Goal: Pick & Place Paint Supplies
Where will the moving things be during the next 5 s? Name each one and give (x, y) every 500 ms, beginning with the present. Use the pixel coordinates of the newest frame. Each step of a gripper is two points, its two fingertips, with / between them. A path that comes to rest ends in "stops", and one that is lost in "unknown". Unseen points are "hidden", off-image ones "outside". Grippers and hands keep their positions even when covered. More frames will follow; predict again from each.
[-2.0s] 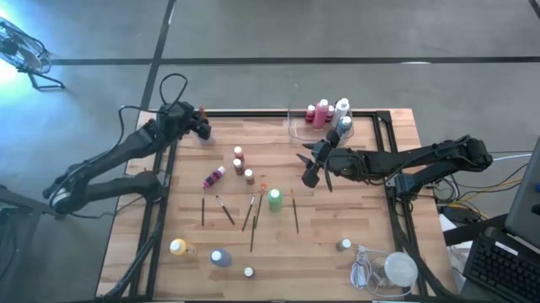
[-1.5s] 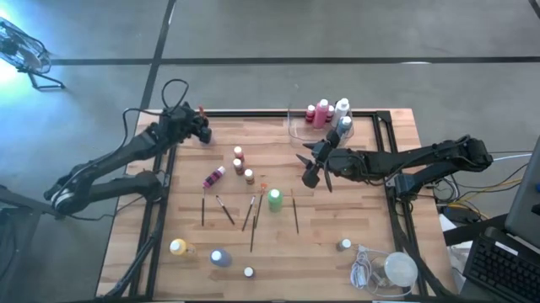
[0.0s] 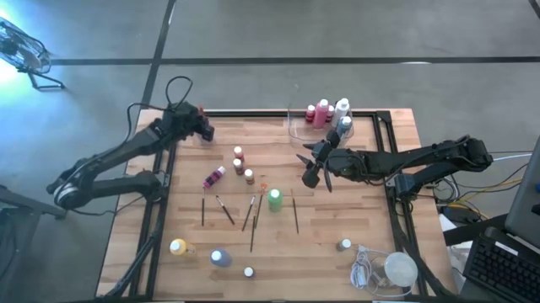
thin dark paintbrush: (356, 173) (356, 173) (356, 173) (356, 173) (356, 173) (356, 173) (356, 173) (356, 173) (356, 173) (356, 173) (343, 169)
robot's left gripper: (202, 116)/(207, 118) (220, 120)/(223, 123) (233, 138)/(233, 143) (236, 151)/(235, 156) stops
robot's right gripper: (297, 155)/(303, 146) (298, 156)/(303, 147) (326, 163)/(332, 156) (341, 164)/(349, 158) (343, 162)/(352, 156) (342, 163)/(351, 158) (339, 163)/(348, 159) (339, 163)/(346, 159) (340, 165)/(347, 161) (341, 164)/(345, 162) (342, 164)/(342, 164)

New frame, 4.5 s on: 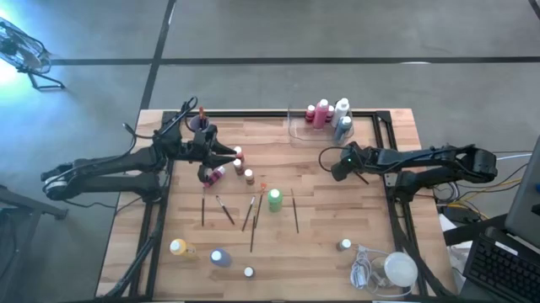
thin dark paintbrush: (356, 173) (343, 169) (331, 164) (313, 156) (290, 160) (282, 171) (281, 178) stops
robot's left gripper: (236, 152)/(235, 157) (236, 152)/(235, 157) (236, 152)/(235, 157) (240, 153)/(240, 158) (248, 158)/(246, 165) (254, 168)/(252, 175) (265, 166)/(261, 179) (276, 166)/(272, 179) (283, 167)/(278, 179) stops
robot's right gripper: (341, 164)/(345, 162) (342, 164)/(342, 164) (325, 159)/(325, 159) (299, 141)/(299, 141) (283, 155)/(283, 155) (275, 164)/(275, 164) (276, 173)/(276, 173) stops

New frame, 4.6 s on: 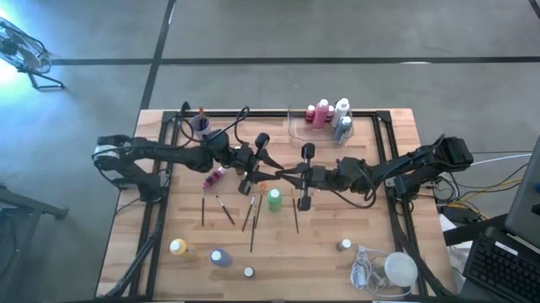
thin dark paintbrush: (281, 178) (281, 178) (278, 174) (265, 157) (240, 131) (216, 113) hidden hidden (205, 120) stops
robot's left gripper: (283, 168)/(280, 177) (283, 171)/(281, 175) (281, 174)/(281, 175) (272, 167)/(271, 168) (235, 120)/(236, 121) (213, 107)/(214, 107) (202, 106)/(203, 107) (199, 106)/(200, 106) (198, 109)/(199, 110) (201, 112)/(202, 113) (203, 115)/(204, 116)
robot's right gripper: (276, 173)/(276, 173) (276, 173)/(276, 172) (276, 173)/(276, 173) (278, 174)/(279, 165) (279, 165)/(284, 152) stops

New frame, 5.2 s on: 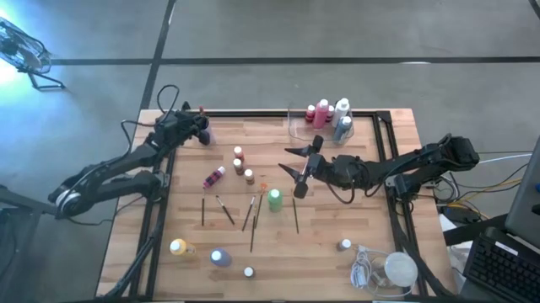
robot's left gripper: (203, 117)/(204, 117) (202, 116)/(206, 119) (207, 111)/(211, 114) (216, 122)/(217, 127) (224, 137)/(224, 144) (226, 144)/(226, 151) stops
robot's right gripper: (279, 163)/(285, 150) (279, 164)/(285, 150) (279, 164)/(285, 150) (285, 177)/(289, 163) (292, 210)/(294, 196) (284, 206)/(286, 190) (277, 210)/(279, 194) (275, 199)/(279, 184) (274, 200)/(277, 186) stops

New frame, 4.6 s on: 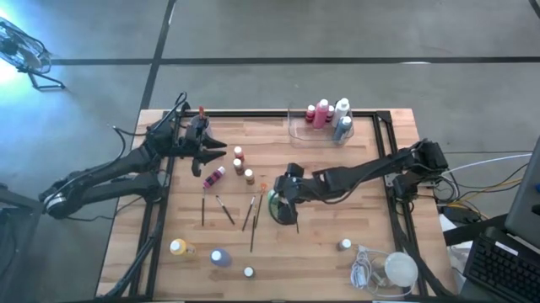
green paint bottle: (275, 200) (275, 200) (276, 199) (276, 199) (276, 199) (276, 199) (282, 188) (291, 169) (301, 151) (316, 134) (330, 120)
robot's right gripper: (271, 202)/(275, 187) (272, 198)/(275, 187) (274, 196)/(276, 189) (274, 198)/(276, 187) (273, 196)/(274, 188) (274, 197)/(276, 188) (274, 195)/(275, 189) (278, 190)/(279, 184) (294, 151)/(297, 145) (318, 118)/(322, 114) (327, 114)/(332, 111)

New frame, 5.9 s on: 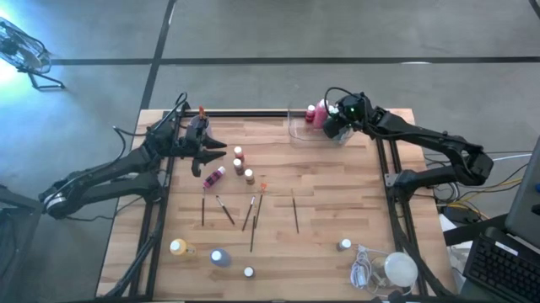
robot's right gripper: (331, 114)/(337, 111) (329, 114)/(334, 112) (329, 115)/(334, 112) (328, 115)/(335, 111) (328, 108)/(338, 103) (325, 110)/(333, 102) (331, 175)/(335, 166) (341, 230)/(343, 224) (341, 254)/(347, 245) (339, 253)/(349, 244) (344, 248)/(356, 239)

